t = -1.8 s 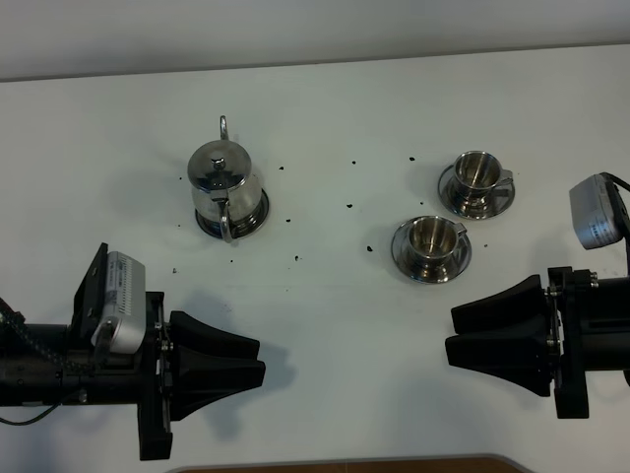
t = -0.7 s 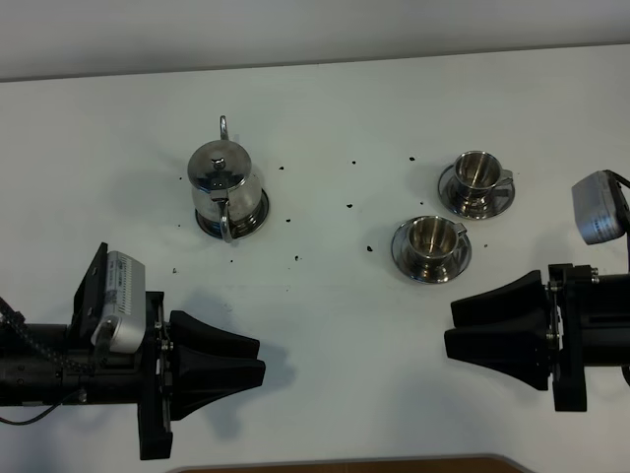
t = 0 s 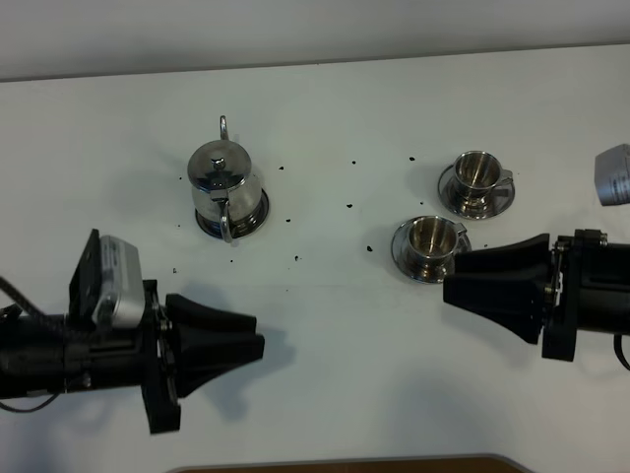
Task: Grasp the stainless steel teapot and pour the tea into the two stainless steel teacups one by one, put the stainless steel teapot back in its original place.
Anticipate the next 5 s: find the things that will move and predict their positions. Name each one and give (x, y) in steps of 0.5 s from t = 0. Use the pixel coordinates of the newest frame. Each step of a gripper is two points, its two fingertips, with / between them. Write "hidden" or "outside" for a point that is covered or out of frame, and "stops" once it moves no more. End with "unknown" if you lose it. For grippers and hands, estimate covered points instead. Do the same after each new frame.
left gripper: (256, 324)/(263, 346) (235, 252)/(248, 266) (224, 205)/(229, 211) (217, 206)/(221, 211) (210, 207)/(213, 212) (207, 207)/(210, 212) (207, 206)/(210, 211) (207, 206)/(210, 211) (208, 205)/(211, 210) (208, 203)/(211, 209) (184, 197)/(190, 204)
right gripper: (455, 263)/(444, 290) (469, 198)/(457, 215) (537, 196)/(534, 206) outside outside outside outside outside outside outside outside

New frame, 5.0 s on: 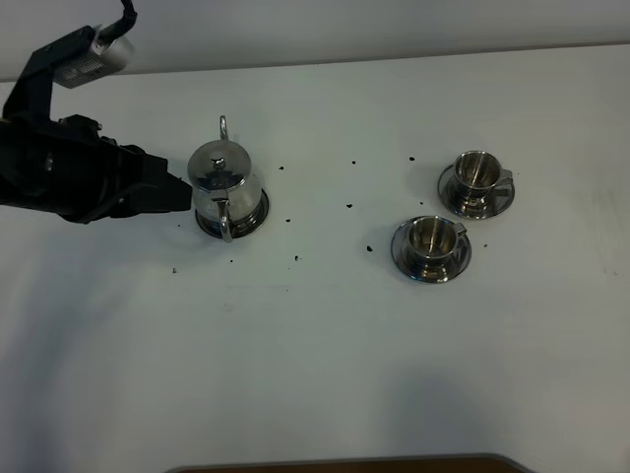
left gripper: (186, 193)/(191, 200) (155, 245)/(180, 245) (166, 236)/(191, 234) (167, 236)/(201, 232) (168, 236)/(211, 231) (190, 223)/(229, 219) (196, 226)/(235, 222) (203, 224)/(239, 219) (210, 222)/(242, 216) (213, 226)/(236, 219) (213, 227)/(231, 222)

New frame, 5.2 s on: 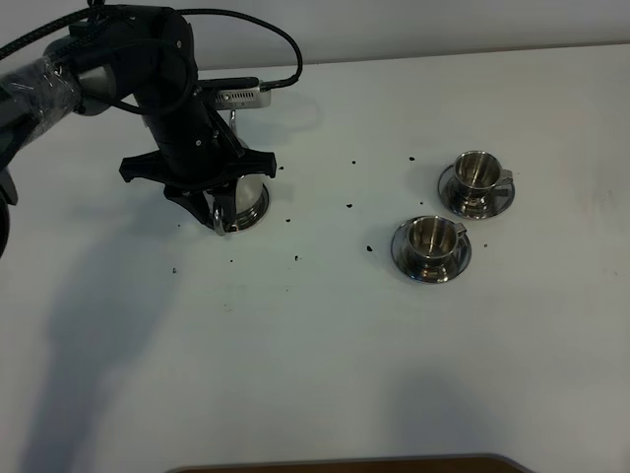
stainless steel teapot: (227, 178) (227, 178) (227, 178) (227, 176) (227, 174) (228, 171) (229, 164) (233, 154) (274, 143) (320, 134) (341, 131)
left gripper: (212, 227)/(230, 224) (204, 222)/(229, 223) (204, 228)/(230, 229) (205, 227)/(228, 228) (209, 226)/(225, 226) (209, 222)/(225, 223) (209, 215)/(223, 217) (209, 202)/(223, 206) (239, 183)/(251, 189) (274, 164)/(283, 172) (292, 155)/(299, 164)

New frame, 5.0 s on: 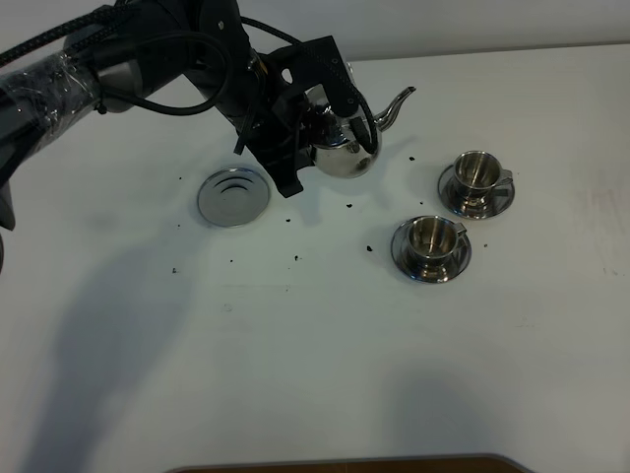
stainless steel teapot: (341, 131) (330, 131) (353, 126) (388, 140) (391, 130) (394, 126) (404, 123) (411, 118) (418, 114) (424, 112) (430, 109)
left gripper: (292, 155)/(299, 164) (287, 148)/(293, 157) (313, 137)/(318, 147) (351, 140)/(353, 151) (355, 126)/(355, 137) (361, 117)/(359, 128) (373, 110)/(370, 121) (383, 103)/(378, 113) (393, 96)/(387, 106) (402, 91)/(395, 101) (412, 86)/(404, 94)

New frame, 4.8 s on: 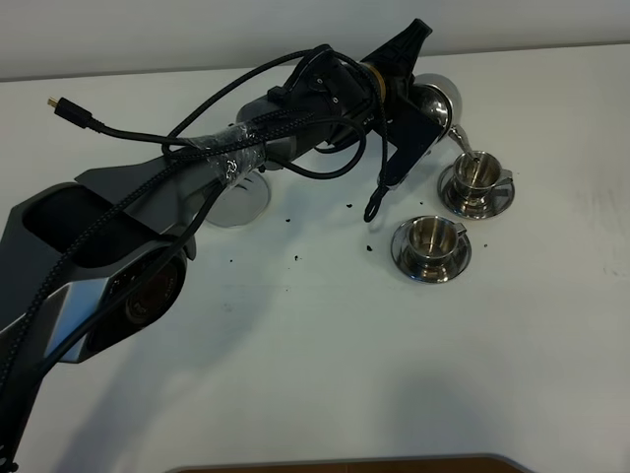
stainless steel teapot: (426, 112) (435, 105) (437, 102) (436, 100) (436, 99) (437, 97) (438, 95) (439, 93) (441, 93) (432, 104) (415, 115)
left gripper: (407, 90)/(399, 99) (417, 81)/(409, 89) (420, 79)/(412, 87) (420, 77)/(412, 85) (422, 75)/(413, 82) (423, 73)/(415, 80) (425, 71)/(416, 78) (427, 69)/(418, 76) (427, 69)/(418, 76) (415, 81)/(407, 89) (389, 99)/(384, 108)

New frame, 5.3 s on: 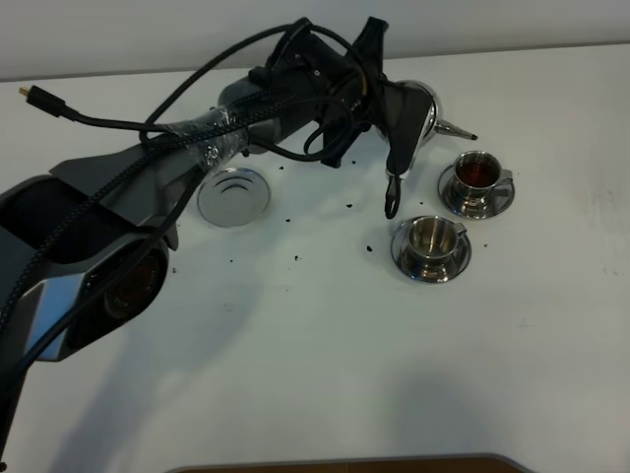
stainless steel teapot: (405, 120) (402, 129) (383, 155) (387, 165) (374, 169) (368, 168) (350, 151) (276, 214) (296, 186) (321, 184) (341, 161)
left gripper: (374, 108)/(370, 119) (362, 134)/(364, 145) (333, 171)/(339, 181) (333, 180)/(340, 189) (320, 185)/(328, 195) (312, 184)/(320, 194) (292, 168)/(301, 177) (222, 225)/(230, 236) (255, 193)/(259, 204) (289, 174)/(286, 185) (314, 144)/(308, 154)

